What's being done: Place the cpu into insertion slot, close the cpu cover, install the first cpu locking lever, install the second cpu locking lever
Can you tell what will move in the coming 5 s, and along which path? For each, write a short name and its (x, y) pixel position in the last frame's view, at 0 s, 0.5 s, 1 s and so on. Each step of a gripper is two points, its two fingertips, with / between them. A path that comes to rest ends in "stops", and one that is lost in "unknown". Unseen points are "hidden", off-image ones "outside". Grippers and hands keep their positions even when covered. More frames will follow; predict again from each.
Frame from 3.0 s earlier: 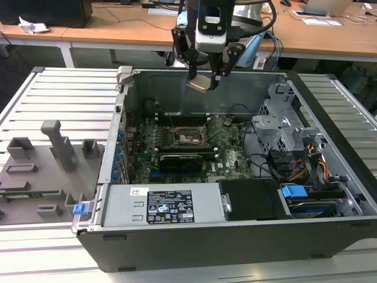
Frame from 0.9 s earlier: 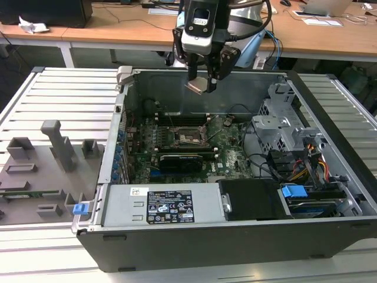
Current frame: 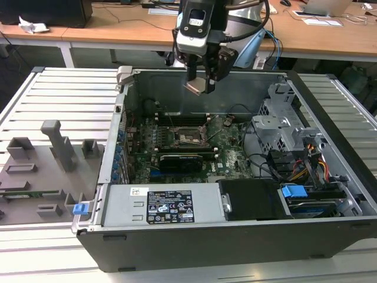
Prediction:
silver CPU chip: (197, 85) (197, 86) (197, 88) (197, 91) (196, 93) (196, 95) (196, 97) (195, 98) stops
gripper: (208, 93)/(193, 83) (208, 94)/(193, 84) (207, 96)/(195, 85) (207, 100)/(194, 89) (206, 103)/(194, 92) (206, 105)/(195, 93) (205, 106)/(196, 94) (205, 107)/(196, 95) (205, 108)/(196, 96) stops

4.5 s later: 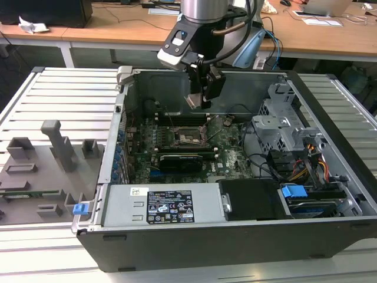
silver CPU chip: (195, 100) (195, 101) (195, 102) (195, 103) (194, 104) (194, 106) (193, 108) (192, 111) (191, 113) (190, 115) (188, 117)
gripper: (204, 109)/(196, 97) (204, 110)/(196, 98) (204, 111)/(196, 99) (204, 112)/(196, 99) (204, 113)/(196, 101) (204, 114)/(195, 102) (203, 115)/(195, 103) (203, 117)/(195, 104) (202, 120)/(194, 107) (200, 124)/(194, 112) (196, 125)/(191, 113)

